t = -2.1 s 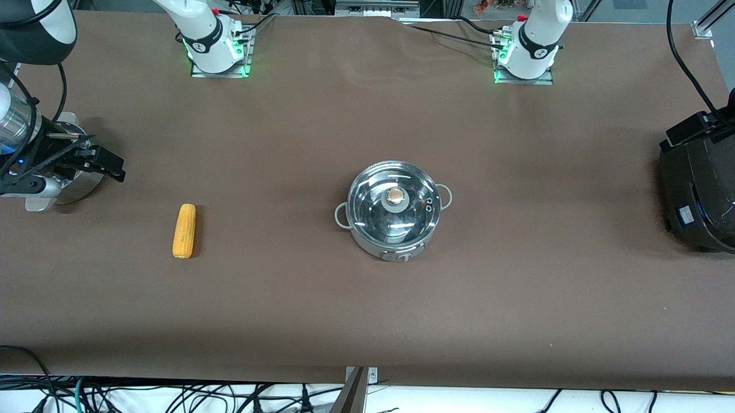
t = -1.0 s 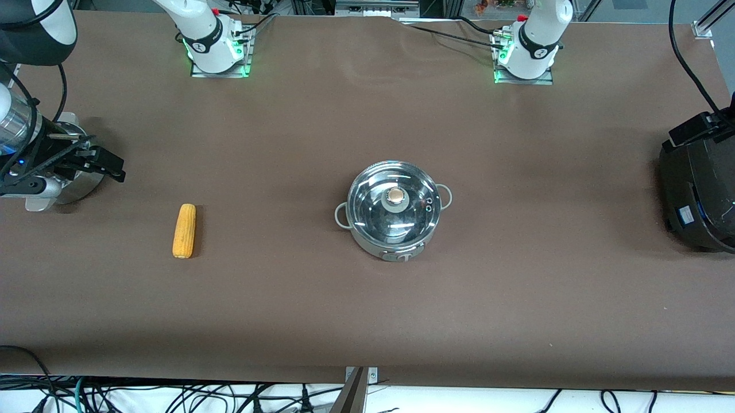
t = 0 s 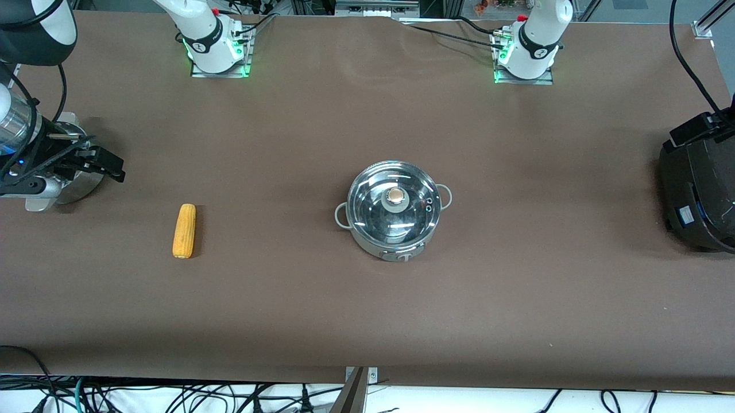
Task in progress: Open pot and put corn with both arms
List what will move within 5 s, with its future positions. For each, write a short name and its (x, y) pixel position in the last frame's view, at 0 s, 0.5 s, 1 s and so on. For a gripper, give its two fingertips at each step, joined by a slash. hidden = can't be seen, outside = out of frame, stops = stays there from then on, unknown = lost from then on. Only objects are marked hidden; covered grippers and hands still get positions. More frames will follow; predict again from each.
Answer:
robot's left gripper: (667, 148)/(713, 138) (667, 148)/(712, 138) (665, 148)/(710, 138) (657, 148)/(702, 139) (617, 155)/(661, 149) (536, 185)/(574, 173) (460, 198)/(495, 186) (411, 199)/(444, 188) (382, 197)/(416, 188) (385, 209)/(411, 202) (387, 208)/(409, 203)
robot's right gripper: (75, 176)/(120, 178) (74, 176)/(119, 178) (70, 176)/(116, 178) (58, 162)/(102, 168) (67, 161)/(108, 168) (78, 182)/(116, 190) (95, 203)/(130, 210) (140, 217)/(171, 222) (157, 226)/(187, 230) (163, 227)/(192, 231) (171, 230)/(197, 232)

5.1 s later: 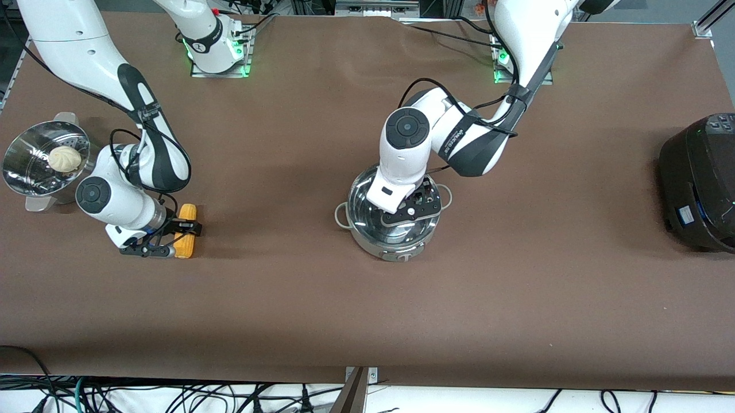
yellow corn cob: (185, 231) (187, 232) (183, 234) (184, 229) (235, 217) (318, 203) (378, 201) (389, 205) stops
glass pot lid with knob: (394, 203) (394, 203) (398, 203) (456, 199) (551, 200) (583, 208) (557, 212) (552, 214) stops
robot's left gripper: (384, 208)/(410, 202) (376, 202)/(405, 196) (385, 201)/(403, 197) (431, 194)/(450, 187) (569, 190)/(591, 186) (587, 207)/(606, 207) (553, 210)/(570, 210) (553, 212)/(578, 212) (574, 191)/(610, 191) (640, 123)/(688, 122) (654, 105)/(704, 103)
robot's right gripper: (175, 231)/(197, 232) (179, 233)/(193, 233) (179, 236)/(189, 236) (164, 230)/(175, 229) (224, 220)/(235, 221) (326, 198)/(339, 197) (370, 203)/(381, 203) (382, 203)/(393, 202) (386, 203)/(396, 202) (373, 207)/(402, 204) (325, 221)/(362, 213)

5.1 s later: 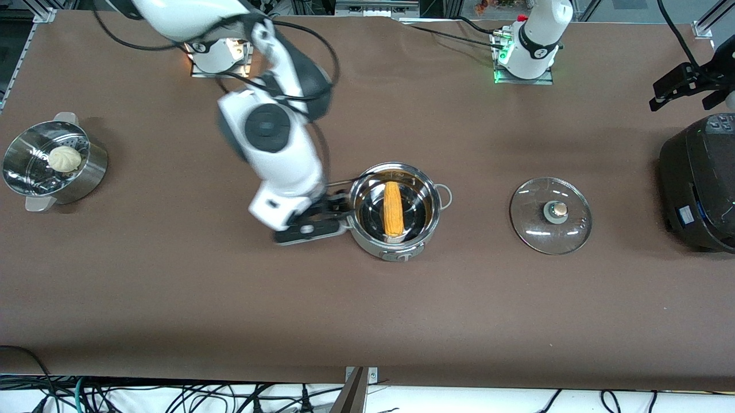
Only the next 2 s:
robot's right gripper: (302, 224)/(340, 216) (188, 209)/(232, 209) (67, 207)/(113, 210) (67, 148)/(111, 151) (76, 146)/(121, 144)

